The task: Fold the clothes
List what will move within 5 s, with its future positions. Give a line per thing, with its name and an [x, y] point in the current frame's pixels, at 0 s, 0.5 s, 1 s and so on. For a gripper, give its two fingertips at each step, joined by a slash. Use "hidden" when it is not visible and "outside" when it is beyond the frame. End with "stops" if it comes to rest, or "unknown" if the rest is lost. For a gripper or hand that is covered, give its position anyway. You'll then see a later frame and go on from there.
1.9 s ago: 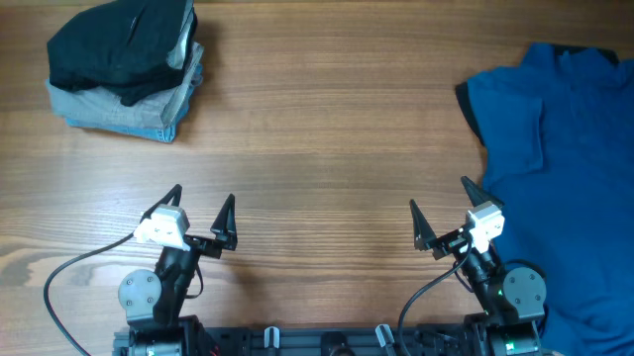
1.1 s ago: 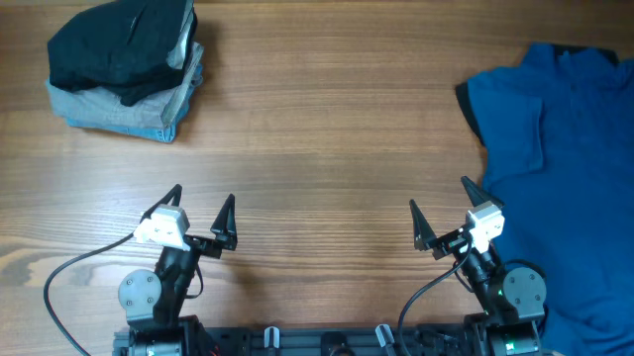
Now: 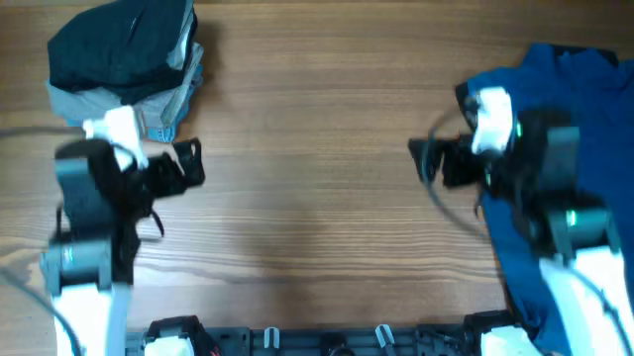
blue polo shirt: [573, 193] [573, 193] [573, 193] [503, 193] [416, 214] [400, 204] [337, 180] [337, 177] [337, 175] [337, 173] [319, 164]
black shirt: [573, 188] [573, 188] [573, 188] [573, 188] [573, 188] [569, 186] [557, 180] [560, 182] [575, 189] [578, 194] [579, 200]
robot's left gripper: [142, 155]/[195, 145] [157, 138]/[205, 125] [158, 141]/[206, 128] [112, 124]/[167, 107] [165, 96]/[217, 91] [332, 139]/[334, 139] [205, 122]/[206, 121] [260, 129]/[287, 129] [262, 131]/[294, 132] [315, 105]/[319, 105] [262, 86]/[262, 86]
robot's right gripper: [409, 148]/[457, 139] [520, 112]/[554, 133] [522, 139]/[522, 139] [376, 111]/[377, 110] [383, 123]/[431, 115] [413, 126]/[461, 130] [448, 128]/[498, 146] [493, 140]/[494, 141] [620, 171]/[620, 171] [561, 85]/[575, 100] [510, 133]/[530, 148]

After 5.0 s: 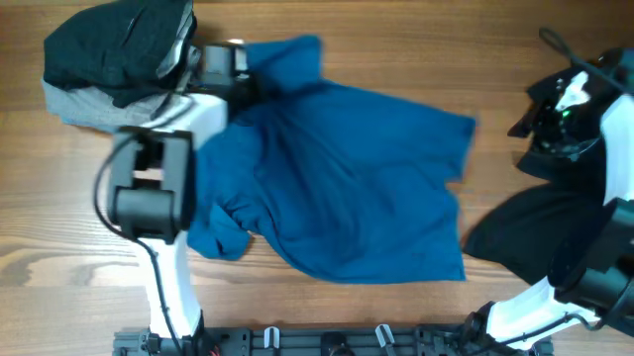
blue polo shirt: [319, 164] [309, 159] [317, 153] [337, 141] [342, 138] [342, 138] [348, 136] [356, 134] stops
robot's left gripper: [262, 86]/[262, 86] [256, 86]/[276, 80] [246, 80]/[274, 77] [235, 91]/[271, 87] [188, 131]/[206, 126] [237, 92]/[242, 91] [273, 100]/[273, 100] [285, 62]/[288, 61] [228, 84]/[263, 83] [226, 190]/[249, 181] [236, 229]/[244, 226]
robot's right gripper: [510, 133]/[530, 148] [437, 101]/[462, 108] [439, 79]/[439, 79] [515, 9]/[543, 29] [449, 81]/[457, 85] [413, 125]/[421, 128] [438, 170]/[442, 172] [458, 220]/[463, 224] [495, 171]/[505, 179] [457, 135]/[475, 144] [457, 136]/[476, 146]

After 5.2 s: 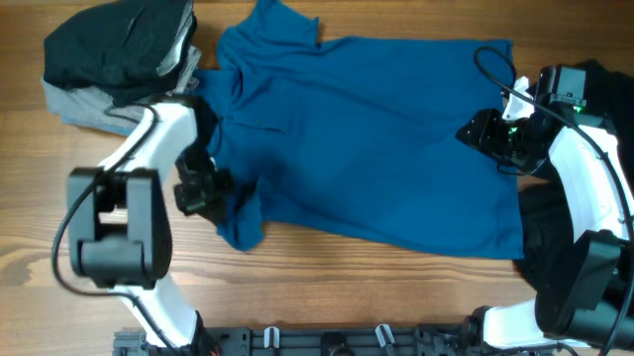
robot's left gripper: [219, 224]/[220, 223] [211, 191]/[234, 184] [233, 233]/[238, 231] [194, 237]/[194, 237] [152, 242]/[183, 225] [228, 137]/[228, 137] [229, 109]/[240, 104] [220, 142]/[243, 137] [167, 139]/[187, 132] [190, 124]/[216, 126] [213, 131]/[213, 131]
robot's right gripper: [458, 134]/[477, 144] [474, 147]/[499, 162] [469, 161]/[497, 178] [479, 191]/[490, 199] [538, 182]/[542, 187] [483, 139]/[497, 150] [451, 151]/[469, 159] [495, 151]/[500, 155] [503, 132]/[522, 144] [499, 138]/[518, 150] [507, 156]/[527, 169]

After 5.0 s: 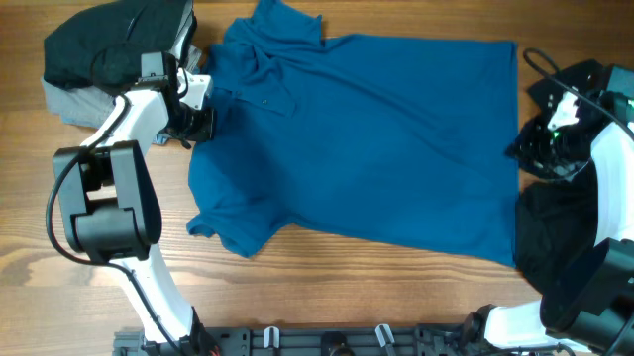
blue polo shirt: [351, 140] [351, 140] [351, 140] [351, 141] [347, 138] [326, 122] [293, 153] [330, 151] [355, 136] [362, 133] [354, 137]
robot's left gripper: [213, 131]/[213, 131] [211, 132]/[211, 132] [207, 131]/[211, 131] [207, 131]/[211, 131] [206, 140]/[206, 140] [88, 70]/[89, 70] outside [18, 112]/[18, 112] [209, 29]/[210, 29] [200, 58]/[245, 60] [228, 179]/[238, 179]
robot's right gripper: [505, 151]/[525, 163] [513, 171]/[535, 187] [504, 171]/[520, 181] [499, 179]/[515, 190] [506, 182]/[506, 182] [588, 111]/[589, 112] outside outside [573, 78]/[575, 79] [555, 68]/[585, 86] [510, 135]/[538, 156]

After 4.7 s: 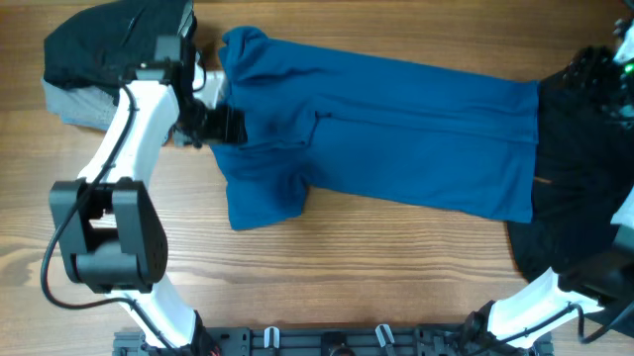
blue polo shirt: [362, 133] [347, 141] [339, 146] stops
robot's left gripper: [208, 138]/[245, 138] [214, 202]/[215, 202] [183, 189]/[193, 185] [210, 86]/[231, 83] [216, 61]/[219, 60] [222, 41]/[222, 41] [216, 42]/[237, 31] [215, 36]/[227, 32] [229, 58]/[229, 58] [231, 62]/[248, 57] [185, 189]/[211, 175]
robot's right gripper: [549, 90]/[583, 110] [490, 171]/[516, 192] [503, 179]/[531, 199] [491, 117]/[521, 134] [503, 99]/[533, 115] [502, 113]/[504, 114] [504, 114]/[508, 117] [503, 113]/[509, 118] [502, 113]/[510, 119] [500, 127]/[512, 135] [498, 166]/[526, 186]

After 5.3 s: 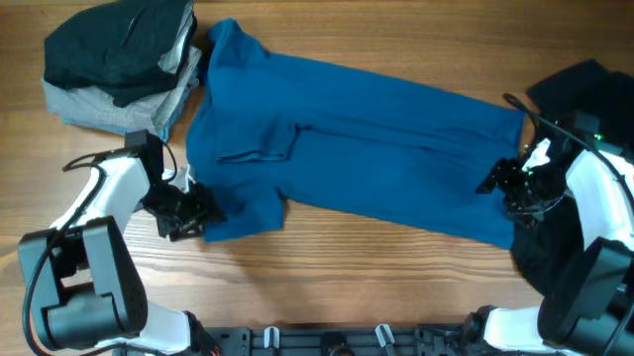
blue polo shirt: [337, 144] [337, 144] [336, 145] [335, 146] [341, 141] [351, 131] stops
robot's left gripper: [204, 231]/[225, 219] [213, 229]/[213, 229] [207, 217]/[207, 217] [185, 209]/[185, 209] [234, 83]/[234, 83] [233, 48]/[233, 48] [231, 98]/[256, 93] [272, 112]/[273, 112] [279, 84]/[279, 84] [315, 90]/[315, 90] [254, 88]/[254, 88]
robot's right gripper: [476, 190]/[502, 212] [473, 192]/[501, 218] [487, 233]/[505, 258] [512, 233]/[513, 234] [512, 212]/[513, 213] [528, 151]/[530, 154] [496, 150]/[518, 174] [492, 153]/[512, 175] stops

